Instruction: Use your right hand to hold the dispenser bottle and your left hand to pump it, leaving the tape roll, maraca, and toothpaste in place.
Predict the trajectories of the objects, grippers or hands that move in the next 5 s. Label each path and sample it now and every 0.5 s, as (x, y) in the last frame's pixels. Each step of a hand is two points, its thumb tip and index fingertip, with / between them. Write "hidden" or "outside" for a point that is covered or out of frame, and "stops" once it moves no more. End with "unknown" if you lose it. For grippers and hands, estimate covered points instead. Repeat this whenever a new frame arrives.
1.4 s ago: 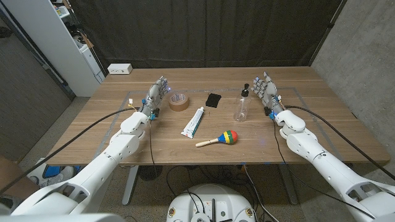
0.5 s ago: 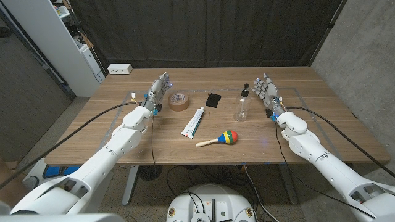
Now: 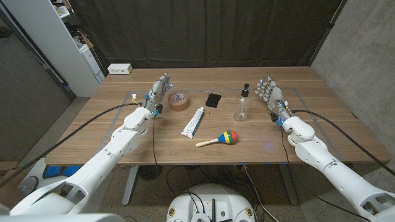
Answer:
left robot hand: (167, 76)/(167, 73) (164, 78)/(165, 75) (162, 81)/(163, 77) (158, 83)/(160, 78) (156, 83)/(158, 79) (155, 84)/(156, 79) (155, 84)/(156, 79) (156, 83)/(158, 78) (157, 82)/(159, 77) stops
right robot hand: (268, 76)/(260, 80) (269, 83)/(263, 83) (269, 89)/(266, 86) (268, 94)/(267, 88) (265, 99)/(265, 90) (260, 107)/(262, 93) (254, 112)/(258, 95) (249, 115)/(254, 97) (245, 114)/(251, 95) (242, 113)/(248, 95) (239, 113)/(246, 96)

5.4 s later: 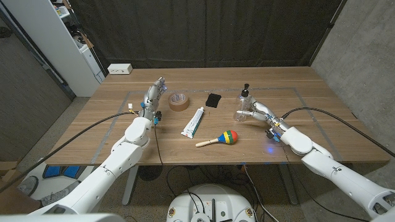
left robot hand: (160, 83)/(162, 78) (162, 84)/(163, 79) (163, 84)/(165, 79) (164, 84)/(165, 79) (165, 84)/(166, 80) (166, 84)/(166, 79) (168, 81)/(169, 75) (172, 76)/(174, 70) (177, 70)/(181, 64) (183, 64)/(189, 58) (189, 59)/(197, 52)
right robot hand: (237, 112)/(243, 97) (234, 111)/(239, 97) (233, 111)/(237, 97) (233, 110)/(236, 97) (232, 109)/(235, 97) (232, 107)/(235, 97) (232, 106)/(235, 95) (232, 105)/(235, 95) stops

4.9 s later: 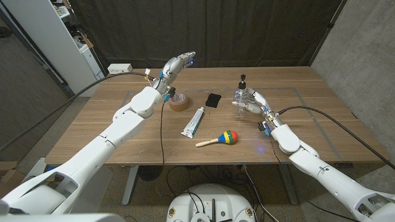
left robot hand: (188, 60)/(195, 53) (196, 54)/(203, 48) (205, 54)/(211, 49) (215, 55)/(220, 52) (221, 58)/(226, 54) (226, 63)/(230, 58) (231, 67)/(236, 63) (235, 71)/(241, 67) (238, 75)/(244, 71) (240, 77)/(246, 72) (240, 78)/(247, 73)

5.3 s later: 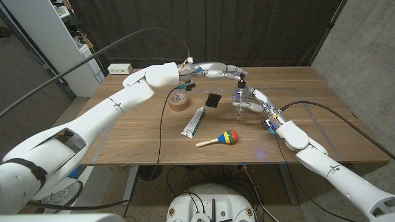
robot's left hand: (245, 77) (245, 81) (245, 84) (244, 87) (244, 88) (243, 89) (243, 86) (243, 82) (244, 79) (242, 76) (242, 71)

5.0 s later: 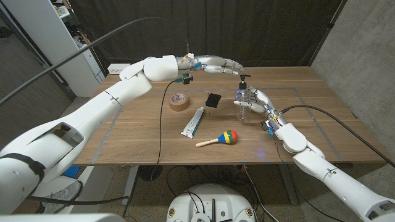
clear pump dispenser bottle: (243, 100) (243, 99) (243, 98) (242, 95) (241, 93) (240, 92) (239, 91) (238, 91) stops
left robot hand: (238, 73)/(244, 70) (234, 66)/(239, 62) (229, 58)/(233, 54) (217, 51)/(219, 46) (202, 48)/(203, 43) (188, 50)/(189, 45) (176, 57)/(176, 52) (165, 65)/(166, 60) (159, 72)/(160, 67) (157, 76)/(159, 72) (157, 78)/(159, 74)
right robot hand: (234, 102)/(238, 91) (234, 101)/(237, 91) (234, 99)/(237, 90) (233, 97)/(236, 88) (232, 94)/(236, 85) (231, 92)/(235, 83) (231, 92)/(235, 83) (230, 93)/(235, 83) (230, 94)/(235, 85) stops

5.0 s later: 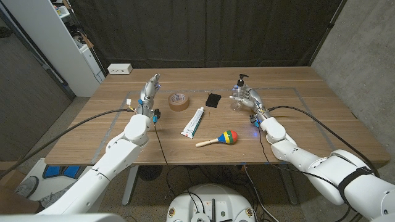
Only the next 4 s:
right robot hand: (230, 97)/(235, 87) (230, 97)/(235, 87) (229, 97)/(234, 86) (229, 98)/(233, 86) (228, 98)/(233, 86) (228, 99)/(234, 85) (229, 99)/(236, 85) (232, 99)/(240, 85) (238, 98)/(243, 84)

